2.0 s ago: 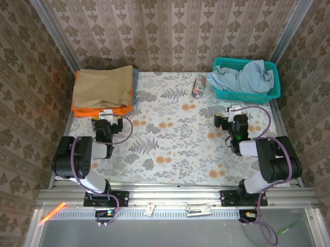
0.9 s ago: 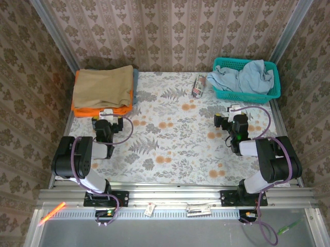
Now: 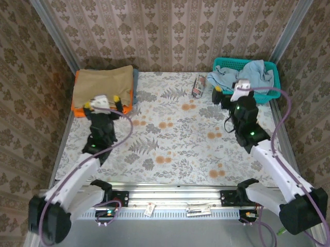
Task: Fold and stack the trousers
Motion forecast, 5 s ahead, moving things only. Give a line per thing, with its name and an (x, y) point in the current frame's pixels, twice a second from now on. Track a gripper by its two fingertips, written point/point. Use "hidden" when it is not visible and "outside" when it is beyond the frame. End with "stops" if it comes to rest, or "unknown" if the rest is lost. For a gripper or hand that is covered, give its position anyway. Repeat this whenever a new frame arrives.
light blue trousers: (242, 79) (242, 79) (242, 79) (242, 79) (243, 78) (232, 81) (228, 79) (219, 68) (192, 79) (160, 140) (157, 140)
teal plastic basket: (246, 80) (246, 80) (246, 80) (246, 80) (245, 79) (239, 85) (235, 90) (232, 93) stops
robot's left gripper: (91, 102)/(113, 97) (96, 127)/(111, 120) (125, 139)/(137, 136) (126, 142)/(138, 138) (131, 137)/(141, 133) (139, 136)/(149, 134) (140, 138)/(150, 138) (140, 138)/(150, 138) (133, 134)/(144, 135) (113, 129)/(130, 127) (169, 128)/(186, 139)
robot's right gripper: (220, 87)/(242, 88) (219, 85)/(237, 92) (227, 74)/(243, 82) (226, 80)/(241, 86) (231, 84)/(231, 84) (230, 77)/(231, 78) (227, 75)/(228, 75) (226, 53)/(227, 53) (200, 48)/(201, 48) (159, 105)/(174, 101) (226, 105)/(239, 115)

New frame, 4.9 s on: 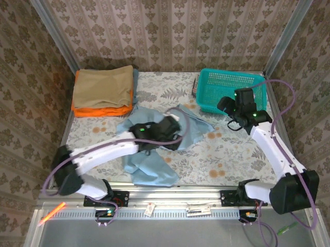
light blue trousers: (157, 140) (157, 140) (157, 141) (151, 142) (146, 144) (145, 144) (145, 144) (145, 144) (141, 141) (132, 140) (129, 139)
teal plastic basket: (232, 92) (232, 89) (235, 84) (236, 81) stops
robot's left gripper: (159, 130)/(176, 138) (177, 132)/(188, 145) (177, 127)/(177, 127) (115, 119)/(116, 119) (84, 140)/(102, 132) (151, 141)/(163, 152) (153, 164)/(159, 175) (150, 170)/(150, 170) (121, 111)/(121, 111) (76, 109)/(76, 109) (76, 106)/(77, 106)
robot's right gripper: (222, 103)/(237, 112) (222, 105)/(231, 116) (240, 86)/(247, 99) (218, 95)/(230, 106) (200, 117)/(215, 124) (202, 118)/(217, 125) (212, 123)/(226, 131) (213, 124)/(227, 132) (194, 135)/(206, 139) (167, 160)/(178, 158) (170, 169)/(171, 169)

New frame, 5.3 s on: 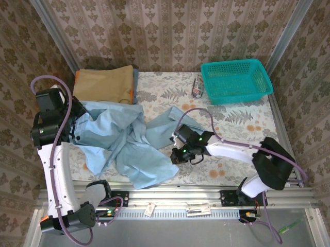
light blue trousers: (129, 139) (147, 132) (152, 135) (154, 136) (151, 127) (151, 130) (152, 131) (153, 131) (153, 132) (153, 134) (152, 135)
robot's left gripper: (77, 105)/(77, 105) (71, 104)/(72, 104) (69, 111)/(69, 111) (78, 102)/(78, 102) (69, 99)/(76, 91) (88, 108)/(103, 96) (124, 150)/(139, 144) (123, 160)/(133, 156) (122, 159)/(122, 159) (107, 150)/(107, 149) (111, 152)/(117, 147)
robot's right gripper: (173, 161)/(173, 161) (231, 120)/(231, 120) (248, 133)/(248, 133) (241, 135)/(241, 135) (251, 104)/(251, 104) (243, 136)/(245, 137) (227, 140)/(238, 146) (222, 133)/(235, 138) (212, 130)/(226, 135) (222, 129)/(235, 136) (219, 132)/(232, 139)

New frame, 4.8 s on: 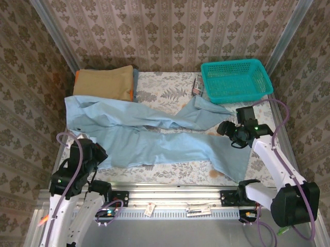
light blue trousers: (152, 135) (152, 135) (152, 137) (152, 140) (153, 142) stops
robot's left gripper: (101, 149)/(101, 149) (125, 158)/(142, 153) (139, 154)/(140, 154) (126, 160)/(127, 160) (121, 144)/(138, 142) (125, 125)/(142, 120) (129, 120)/(140, 116) (131, 115)/(131, 115) (128, 114)/(128, 114) (132, 112)/(132, 112) (143, 122)/(154, 121)
robot's right gripper: (221, 130)/(234, 137) (218, 131)/(231, 139) (218, 133)/(231, 140) (217, 131)/(231, 138) (217, 121)/(230, 128) (208, 119)/(218, 126) (211, 123)/(211, 123) (220, 127)/(220, 127) (224, 124)/(224, 124) (228, 99)/(235, 103) (212, 111)/(222, 116)

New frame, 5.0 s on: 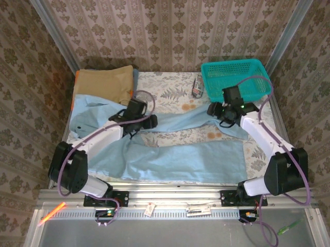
light blue trousers: (155, 142) (155, 142) (155, 142) (155, 142) (158, 142) (159, 143) (160, 142) (162, 140) (176, 142) stops
robot's left gripper: (143, 121)/(154, 120) (148, 128)/(153, 129) (150, 119)/(150, 119) (147, 107)/(147, 107) (160, 127)/(161, 128) (140, 141)/(148, 142) (159, 149)/(167, 150) (177, 152)/(184, 153) (196, 149)/(203, 151) (130, 143)/(143, 140) (90, 167)/(101, 156)
robot's right gripper: (212, 110)/(222, 115) (214, 125)/(225, 130) (224, 125)/(224, 125) (233, 116)/(233, 116) (227, 121)/(238, 127) (197, 133)/(208, 135) (203, 144)/(212, 147) (219, 144)/(228, 150) (240, 139)/(247, 147) (210, 128)/(220, 134) (202, 128)/(211, 133)

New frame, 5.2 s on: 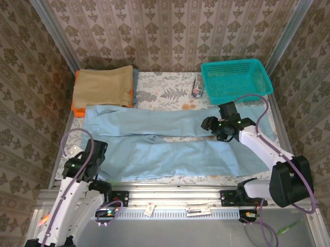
robot's left gripper: (84, 168)/(94, 156) (132, 148)/(144, 143) (125, 157)/(135, 150) (127, 141)/(138, 135) (158, 135)/(167, 136) (157, 139)/(162, 143) (155, 133)/(164, 141) (158, 136)/(158, 136) (157, 131)/(157, 132) (157, 132)/(157, 132) (157, 136)/(157, 137)
robot's right gripper: (204, 126)/(213, 131) (190, 144)/(190, 144) (198, 164)/(199, 164) (201, 129)/(210, 131) (218, 130)/(227, 137) (224, 126)/(232, 133) (223, 125)/(231, 133) (229, 129)/(229, 129) (227, 124)/(234, 132) (226, 135)/(229, 138) (231, 123)/(232, 123)

